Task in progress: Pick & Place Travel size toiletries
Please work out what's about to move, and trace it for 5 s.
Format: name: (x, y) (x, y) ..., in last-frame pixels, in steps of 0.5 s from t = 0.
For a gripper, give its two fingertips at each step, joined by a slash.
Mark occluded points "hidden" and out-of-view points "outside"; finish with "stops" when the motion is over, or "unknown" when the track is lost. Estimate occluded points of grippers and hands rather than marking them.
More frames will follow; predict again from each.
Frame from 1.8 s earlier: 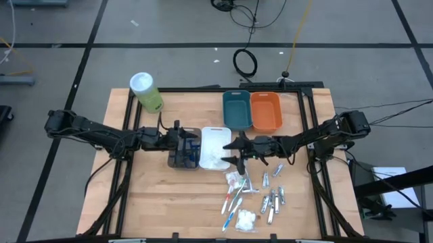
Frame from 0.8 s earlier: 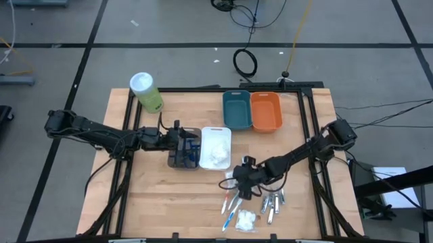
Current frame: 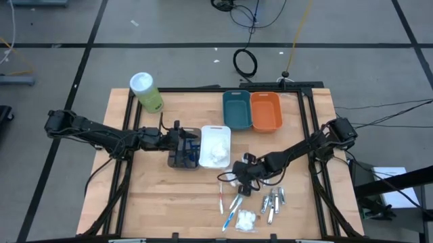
bag of cotton balls: (234, 178) (231, 173) (214, 150) stops
bag of cotton balls: (246, 221) (246, 221) (246, 221) (246, 221) (246, 221) (246, 221) (246, 221) (247, 221) (249, 221) (247, 217) (232, 185)
robot's right gripper: (236, 178)/(236, 177) (233, 173)/(233, 173) (216, 152)/(216, 152) (216, 150)/(216, 150) (215, 150)/(216, 148) (216, 156)/(216, 146) (235, 207)/(233, 196) (244, 228)/(245, 218) (251, 226)/(253, 220) (251, 223)/(251, 223) (236, 194)/(236, 194)

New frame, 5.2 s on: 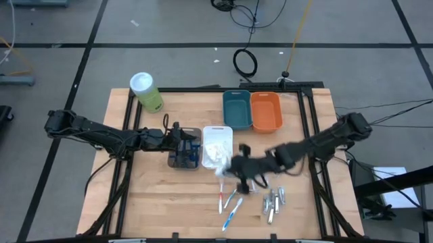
bag of cotton balls: (223, 164) (219, 140) (221, 140) (221, 140) (221, 140) (220, 140) (219, 140) (219, 140) (219, 140) (219, 140) hidden
pale blue wrapped toothbrush: (248, 173) (248, 173) (248, 173) (248, 173) (249, 173) (248, 171) (244, 167) (239, 148) (246, 144) stops
robot's left gripper: (197, 138)/(199, 150) (197, 139)/(198, 150) (197, 139)/(198, 150) (196, 139)/(198, 150) (197, 139)/(198, 150) (197, 139)/(198, 150) (197, 139)/(198, 150) (200, 134)/(201, 145) (222, 136)/(223, 149) (246, 142)/(245, 156) (251, 142)/(252, 152)
robot's right gripper: (227, 171)/(227, 171) (219, 144)/(219, 142) (217, 158)/(218, 148) (243, 178)/(247, 171) (247, 180)/(250, 175) (250, 178)/(252, 176) (248, 171)/(248, 171) (240, 151)/(240, 150) (246, 149)/(246, 149) stops

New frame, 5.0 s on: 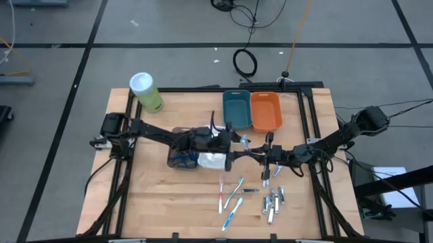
pale blue wrapped toothbrush: (246, 145) (243, 143) (236, 114) (234, 104) (238, 108) (242, 114) stops
robot's left gripper: (251, 142)/(252, 152) (250, 147)/(250, 148) (238, 108)/(238, 108) (238, 104)/(239, 104) (235, 99)/(239, 105) (233, 108)/(236, 117) (217, 123)/(216, 137) (207, 124)/(208, 136) stops
robot's right gripper: (245, 152)/(245, 151) (245, 155)/(246, 151) (245, 161)/(247, 148) (246, 160)/(247, 149) (246, 160)/(247, 149) (245, 161)/(246, 150) (245, 170)/(244, 159) (237, 189)/(237, 178) (223, 197)/(221, 187) (220, 193)/(217, 184) (227, 195)/(224, 185)

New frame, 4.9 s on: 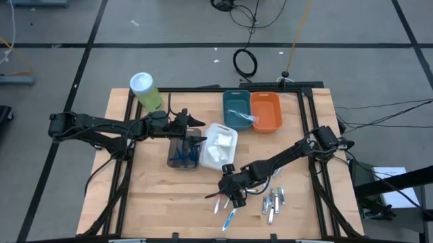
red and white toothbrush: (220, 196) (227, 198) (234, 200) (233, 199) (234, 197) (232, 192) (231, 166) (232, 156) (234, 153) (234, 152) (231, 143)
green and white toothbrush: (233, 193) (237, 195) (240, 196) (241, 196) (244, 196) (245, 201) stops
silver nail clipper: (250, 191) hidden hidden hidden hidden (256, 205) stops
robot's left gripper: (207, 125)/(208, 137) (207, 125)/(208, 137) (207, 124)/(208, 137) (207, 124)/(208, 137) (207, 124)/(208, 137) (207, 124)/(208, 137) (207, 124)/(208, 138) (218, 136)/(217, 150) (237, 144)/(235, 159) (239, 147)/(239, 155) (236, 144)/(236, 144)
robot's right gripper: (227, 195)/(224, 186) (232, 195)/(229, 186) (239, 203)/(238, 193) (232, 201)/(230, 190) (235, 197)/(234, 189) (236, 192)/(236, 191) (232, 166)/(233, 166) (235, 152)/(235, 151) (235, 154)/(235, 153) stops

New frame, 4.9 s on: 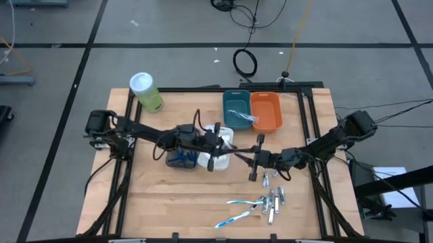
red and white toothbrush: (231, 148) (231, 124) (231, 109) (230, 114) (230, 119) stops
green and white toothbrush: (245, 202) (245, 202) (245, 202) (245, 202) (245, 202) (245, 202) (245, 202) (245, 201) (243, 193) (240, 161) (237, 136)
robot's left gripper: (238, 148)/(238, 149) (229, 114)/(229, 115) (237, 107)/(237, 107) (234, 101)/(237, 108) (228, 103)/(231, 113) (210, 115)/(210, 127) (203, 117)/(204, 127) (202, 119)/(204, 129) (203, 118)/(204, 128) (201, 111)/(204, 122) (220, 117)/(221, 128)
robot's right gripper: (235, 155)/(235, 153) (236, 159)/(240, 146) (242, 162)/(244, 150) (241, 163)/(243, 151) (241, 163)/(243, 152) (237, 180)/(239, 169) (244, 210)/(245, 200) (243, 205)/(245, 197) (244, 197)/(244, 196) (238, 156)/(239, 155) (237, 133)/(237, 133)

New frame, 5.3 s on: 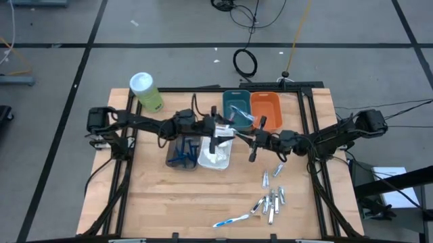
green and white toothbrush: (235, 132) (235, 131) (235, 131) (232, 111) (232, 108) (234, 111) stops
robot's left gripper: (235, 124)/(235, 137) (239, 125)/(239, 136) (239, 131)/(239, 131) (233, 111)/(233, 111) (230, 97)/(230, 97) (234, 98)/(237, 102) (234, 95)/(237, 105) (221, 87)/(225, 96) (225, 95)/(228, 105) (224, 94)/(229, 103) (223, 97)/(227, 106)
robot's right gripper: (236, 132)/(236, 131) (235, 135)/(235, 134) (235, 135)/(236, 133) (234, 142)/(237, 132) (240, 145)/(242, 133) (240, 145)/(242, 134) (240, 155)/(241, 144) (243, 198)/(241, 186) (243, 220)/(241, 208) (243, 222)/(242, 214) (242, 210)/(241, 207)

